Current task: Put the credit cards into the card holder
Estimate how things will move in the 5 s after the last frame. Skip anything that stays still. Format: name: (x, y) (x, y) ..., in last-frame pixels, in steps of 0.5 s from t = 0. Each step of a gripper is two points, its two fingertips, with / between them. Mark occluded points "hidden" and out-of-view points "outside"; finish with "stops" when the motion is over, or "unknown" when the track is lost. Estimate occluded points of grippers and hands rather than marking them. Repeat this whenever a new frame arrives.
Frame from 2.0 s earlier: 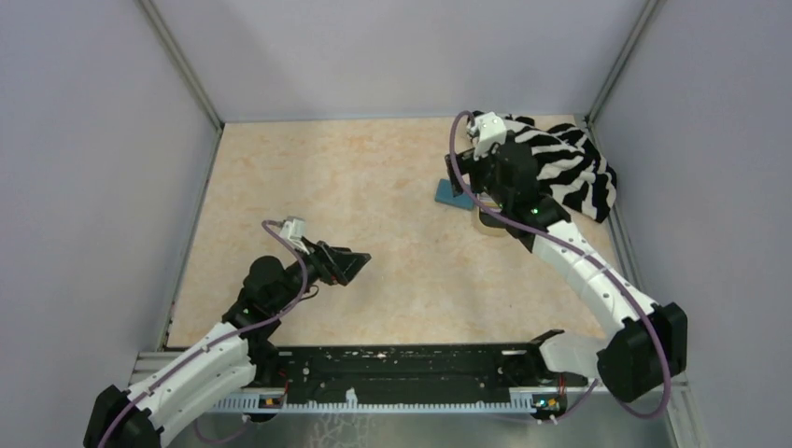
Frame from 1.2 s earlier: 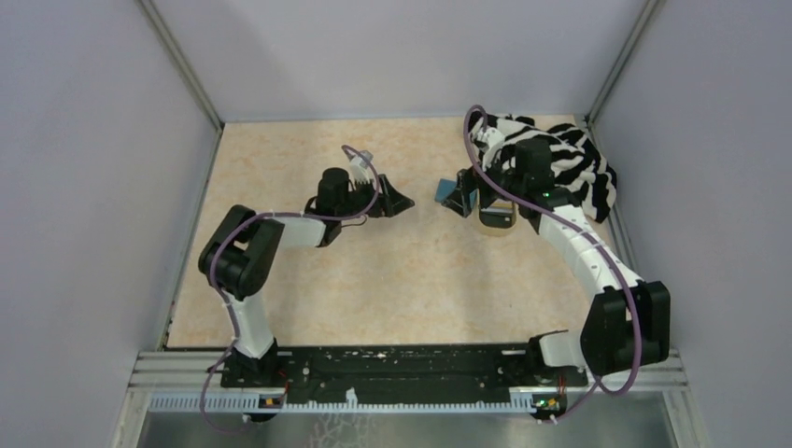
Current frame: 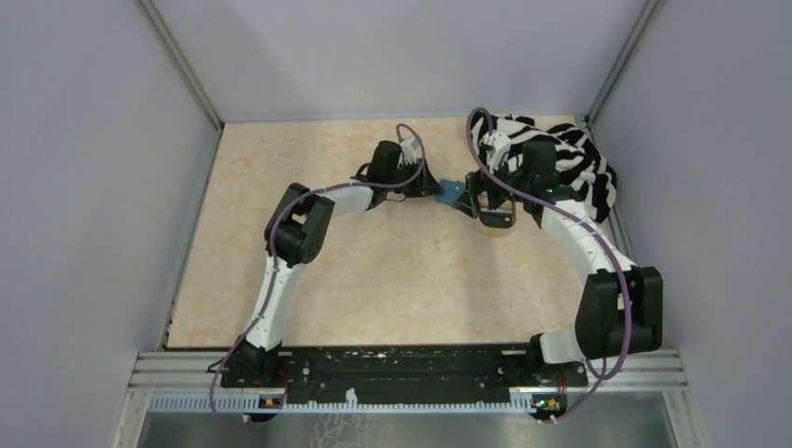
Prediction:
blue card holder: (455, 194) (439, 231) (423, 267) (416, 286) (416, 290) (417, 289) (418, 286) (420, 282) (422, 265) stops
robot's left gripper: (436, 192)/(443, 192) (434, 199)/(434, 199) (402, 265)/(402, 265) (399, 281)/(399, 281) (399, 283)/(399, 283) (399, 283)/(399, 283) (399, 281)/(399, 281) (400, 282)/(400, 282) (388, 269)/(397, 271) (374, 267)/(389, 269) (386, 274)/(396, 276)
robot's right gripper: (453, 203)/(476, 187) (453, 205)/(473, 187) (444, 260)/(445, 235) (427, 288)/(423, 275) (420, 289)/(416, 277) (418, 286)/(415, 278) (416, 275)/(416, 275) (423, 255)/(423, 255) (425, 238)/(425, 238) (424, 233)/(424, 233) (426, 231)/(426, 231)

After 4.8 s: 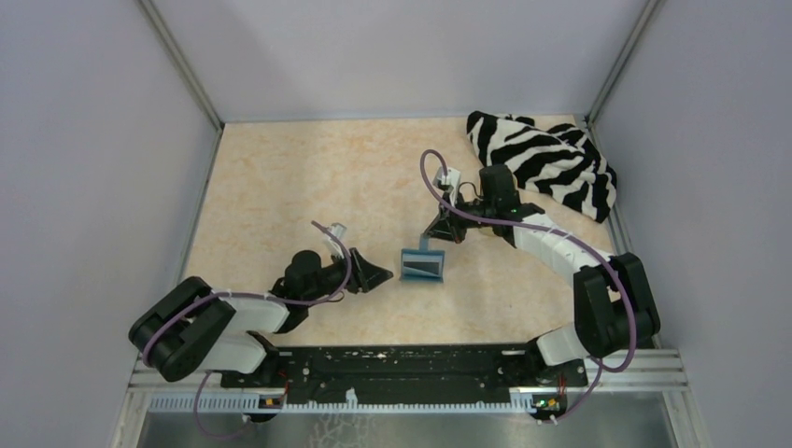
robot's left gripper: (383, 272)/(392, 273) (391, 254)/(403, 263) (393, 218)/(403, 243) (401, 220)/(402, 240) (410, 238)/(408, 253) (414, 246)/(414, 246) (404, 263)/(404, 263) (400, 252)/(400, 252) (393, 246)/(393, 246) (390, 256)/(390, 256) (388, 263)/(388, 263)
robot's right gripper: (425, 232)/(425, 232) (428, 228)/(428, 228) (428, 229)/(428, 229) (427, 233)/(427, 233) (427, 233)/(427, 233) (427, 235)/(427, 235) (428, 241)/(430, 231) (430, 261)/(427, 247) (433, 271)/(429, 255) (434, 280)/(429, 265) (434, 281)/(429, 265)

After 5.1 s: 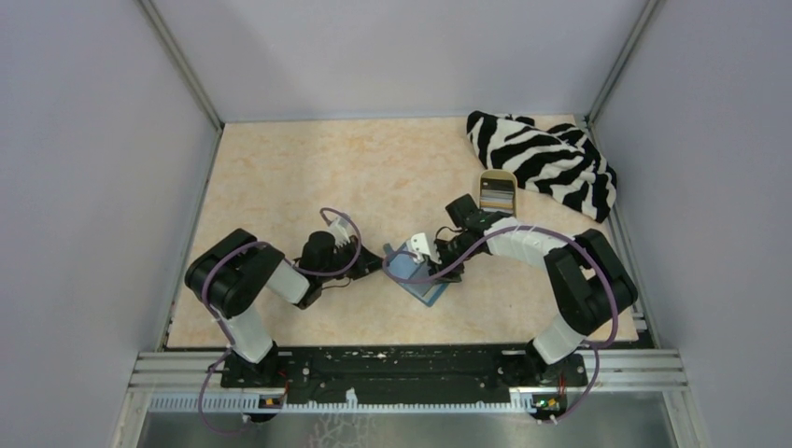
blue card holder: (418, 274) (421, 278) (423, 281) stops
robot's left gripper: (388, 263)/(388, 263) (391, 265)/(391, 265) (392, 266)/(392, 266) (392, 267)/(392, 267) (392, 269)/(392, 269) (393, 273)/(393, 273) (393, 273)/(393, 273) (393, 273)/(393, 273) (391, 264)/(391, 264) (378, 263)/(380, 264) (384, 282)/(386, 293)
robot's right gripper: (433, 283)/(428, 266) (427, 279)/(425, 263) (428, 287)/(423, 266) (428, 294)/(421, 273) (425, 283)/(423, 270) (423, 280)/(420, 265) (433, 301)/(423, 281) (431, 300)/(425, 285) (427, 292)/(423, 283) stops

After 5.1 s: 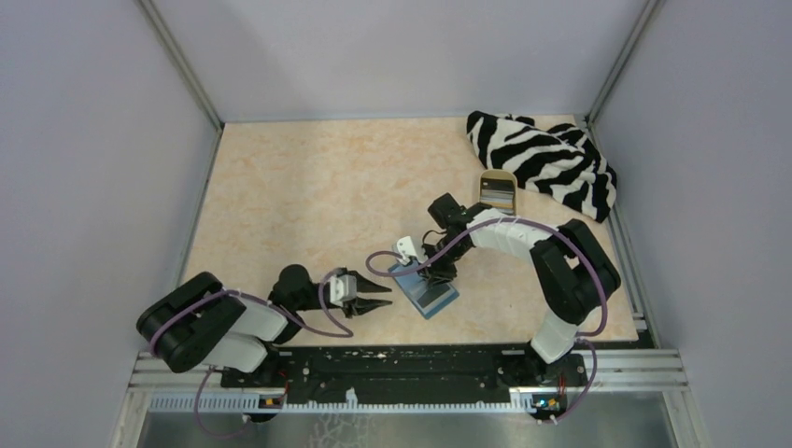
blue card holder: (423, 287) (428, 287) (428, 287) (428, 287) (428, 287) (429, 287) (431, 285) (437, 281) (432, 279) (429, 273) (427, 270)
robot's left gripper: (392, 291)/(393, 302) (408, 290)/(408, 298) (409, 285)/(408, 295) (409, 286)/(409, 296) (409, 282)/(410, 293) (415, 285)/(415, 290) (418, 289)/(418, 289) (421, 283)/(421, 283) (415, 274)/(415, 274) (411, 273)/(411, 273) (402, 266)/(404, 266)
robot's right gripper: (427, 287)/(426, 282) (429, 286)/(427, 282) (428, 286)/(427, 282) (428, 287)/(427, 283) (428, 287)/(427, 283) (428, 288)/(427, 283) (430, 287)/(426, 272) (434, 258)/(432, 239) (435, 264)/(431, 246) stops

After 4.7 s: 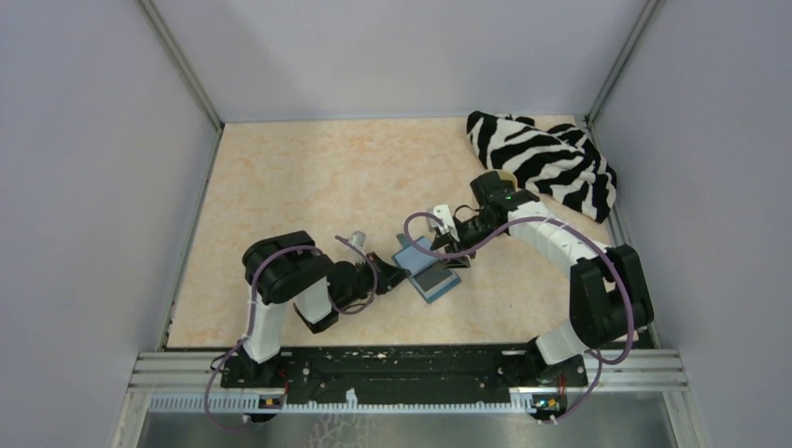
blue card holder: (427, 270) (426, 271) (426, 272) (425, 272) (423, 270) (415, 267) (407, 264) stops
robot's left gripper: (408, 270)/(409, 270) (395, 264)/(398, 264) (369, 246)/(389, 255) (392, 222)/(407, 235) (399, 231)/(408, 238) (403, 233)/(403, 233) (365, 257)/(365, 257) (345, 257)/(363, 249) (335, 239)/(360, 249) stops
robot's right gripper: (436, 267)/(431, 250) (434, 269)/(431, 257) (425, 287)/(422, 281) (430, 272)/(429, 268) (429, 271)/(429, 266) (429, 271)/(428, 266) (428, 269)/(427, 265) (430, 254)/(430, 248) (461, 206)/(472, 176) (488, 195)/(497, 179) (508, 199)/(521, 192)

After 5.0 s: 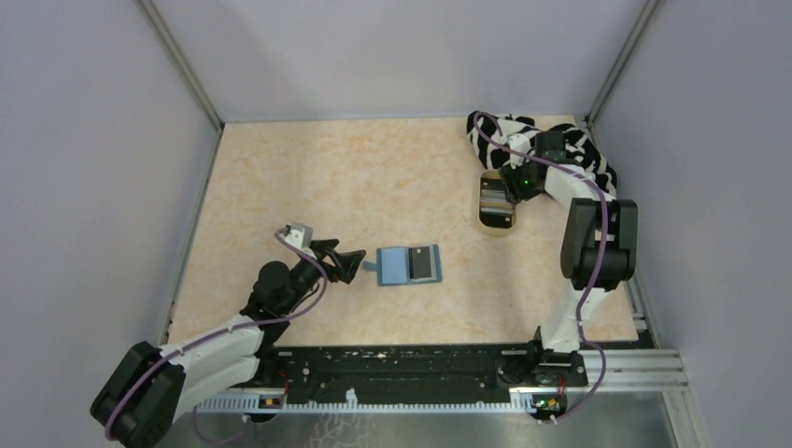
beige oval tray of cards: (497, 199) (500, 212) (502, 225) (499, 226) stops
robot's right gripper: (508, 199)/(521, 192) (515, 198)/(516, 197) (509, 208)/(510, 207) (491, 209)/(490, 208) (481, 205)/(480, 192) (493, 186)/(518, 173) (491, 204)/(513, 209) (493, 209)/(515, 219) (486, 211)/(506, 221) (480, 210)/(493, 219) (479, 209)/(488, 217)

